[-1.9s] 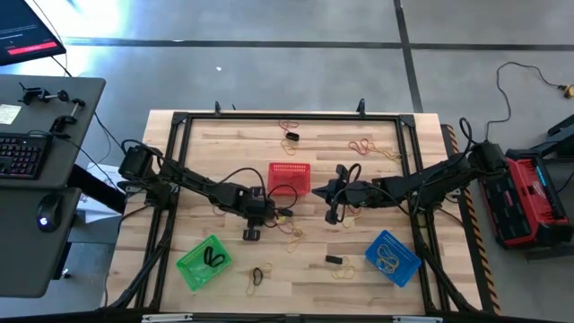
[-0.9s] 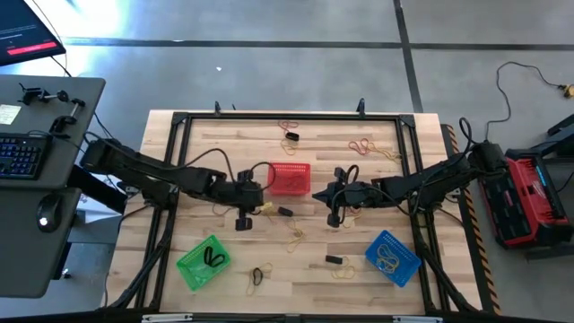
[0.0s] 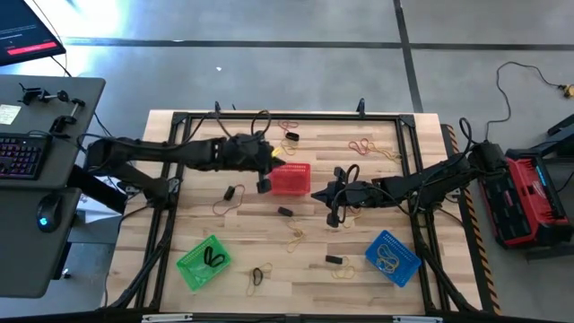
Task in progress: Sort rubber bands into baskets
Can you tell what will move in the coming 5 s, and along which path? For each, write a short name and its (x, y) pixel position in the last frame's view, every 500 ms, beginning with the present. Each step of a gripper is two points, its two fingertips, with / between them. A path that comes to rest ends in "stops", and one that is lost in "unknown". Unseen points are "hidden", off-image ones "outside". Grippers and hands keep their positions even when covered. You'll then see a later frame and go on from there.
robot's left gripper: (285, 162)/(285, 162) (284, 162)/(284, 162) (285, 175)/(285, 175) (286, 172)/(286, 172) (287, 176)/(287, 176) (287, 171)/(287, 177) (285, 170)/(286, 177) (289, 171)/(289, 174) (279, 183)/(279, 183) (276, 188)/(276, 188) (275, 187)/(275, 187)
robot's right gripper: (312, 196)/(312, 196) (312, 196)/(312, 196) (312, 194)/(312, 194) (312, 193)/(312, 193) (313, 193)/(313, 193) (313, 194)/(313, 194) (313, 194)/(313, 193) (314, 193)/(314, 193) (315, 188)/(315, 188) (327, 173)/(330, 169) (360, 155)/(365, 151)

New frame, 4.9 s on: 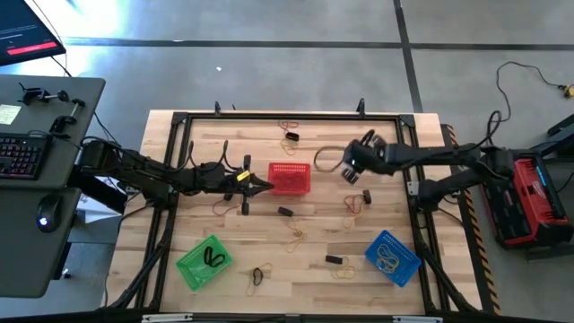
yellow rubber band: (387, 153) (387, 153) (387, 153) (387, 153) (387, 153) hidden hidden hidden hidden (385, 242) (387, 247)
robot's right gripper: (352, 159)/(357, 154) (374, 146)/(379, 142) (377, 149)/(382, 144) (377, 152)/(380, 148) (377, 151)/(377, 151) (377, 148)/(377, 148) (372, 155)/(372, 155) (369, 182)/(369, 182) (379, 210)/(379, 210) (395, 231)/(395, 231) (407, 251)/(407, 251)

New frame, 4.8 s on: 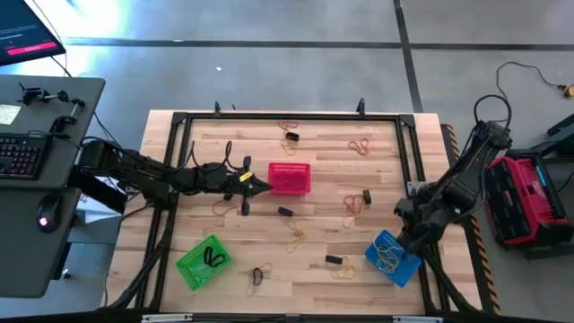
yellow rubber band: (387, 247) (387, 248) (386, 246) (391, 247) (398, 251) (393, 252) (390, 253) (388, 255) hidden hidden hidden
robot's right gripper: (402, 241)/(402, 241) (412, 250)/(412, 250) (392, 225)/(392, 225) (392, 234)/(392, 234) (404, 238)/(404, 238) (404, 247)/(404, 247) (398, 250)/(398, 250) (392, 250)/(392, 250) (388, 250)/(388, 250) (388, 256)/(388, 256) (389, 257)/(390, 255)

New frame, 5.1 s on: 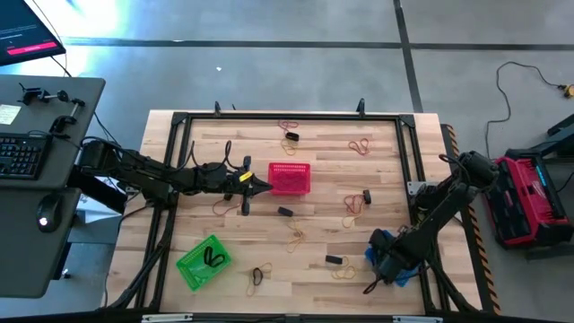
black rubber band: (334, 259) (334, 259) (334, 259) (334, 259) (334, 259) hidden hidden hidden hidden hidden (301, 210)
robot's left gripper: (274, 188)/(274, 188) (274, 188)/(274, 188) (274, 188)/(274, 188) (273, 189)/(273, 189) (273, 189)/(273, 189) (273, 189)/(273, 189) (273, 189)/(273, 189) (273, 190)/(273, 190) (273, 190)/(273, 190) (276, 202)/(276, 203) (289, 205)/(289, 212)
robot's right gripper: (388, 257)/(390, 254) (390, 252)/(394, 245) (372, 237)/(375, 229) (343, 246)/(343, 242) (338, 258)/(339, 252) (337, 263)/(338, 254) (337, 265)/(338, 256) (339, 263)/(340, 256) (340, 247)/(340, 246) (317, 217)/(317, 217) (303, 209)/(303, 209)

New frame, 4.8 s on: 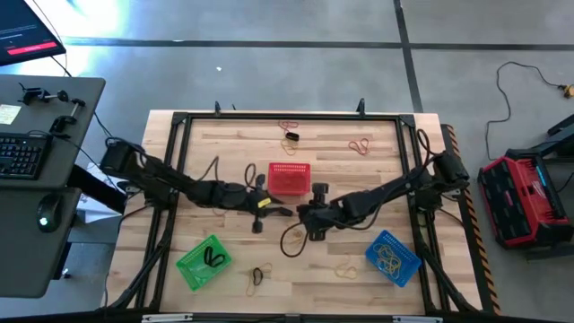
black rubber band: (301, 210) (300, 211) (299, 211) (299, 211) (286, 198) (257, 213) (223, 242) hidden hidden hidden (212, 269)
robot's left gripper: (285, 204)/(285, 208) (296, 205)/(297, 214) (297, 208)/(297, 216) (297, 211)/(297, 211) (287, 201)/(287, 201) (257, 215)/(257, 215) (221, 244)/(221, 244) (200, 263)/(200, 263) (197, 265)/(197, 267) (199, 264)/(198, 270) (204, 265)/(204, 269)
robot's right gripper: (304, 209)/(304, 209) (302, 209)/(302, 209) (300, 209)/(300, 209) (300, 211)/(300, 210) (305, 208)/(306, 201) (294, 199)/(294, 199) (297, 201)/(297, 201) stops

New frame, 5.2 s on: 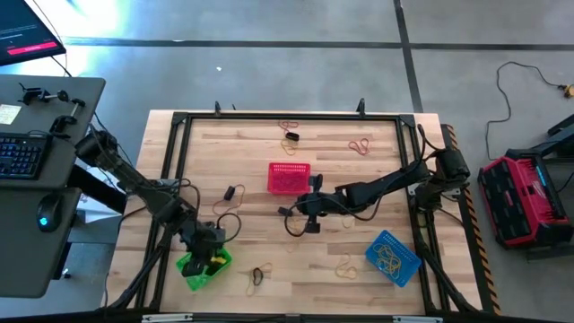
robot's left gripper: (211, 264)/(211, 265) (232, 257)/(232, 257) (251, 239)/(251, 239) (257, 235)/(257, 235) (262, 216)/(262, 216) (271, 185)/(271, 185) (274, 152)/(274, 152) (281, 146)/(281, 146) stops
robot's right gripper: (296, 205)/(296, 205) (294, 206)/(294, 206) (288, 203)/(288, 203) (293, 208)/(293, 208) (305, 207)/(305, 207) (317, 203)/(317, 203) (317, 201)/(317, 201) (317, 196)/(317, 196) (316, 190)/(316, 190) (315, 183)/(315, 183) (315, 183)/(315, 183)

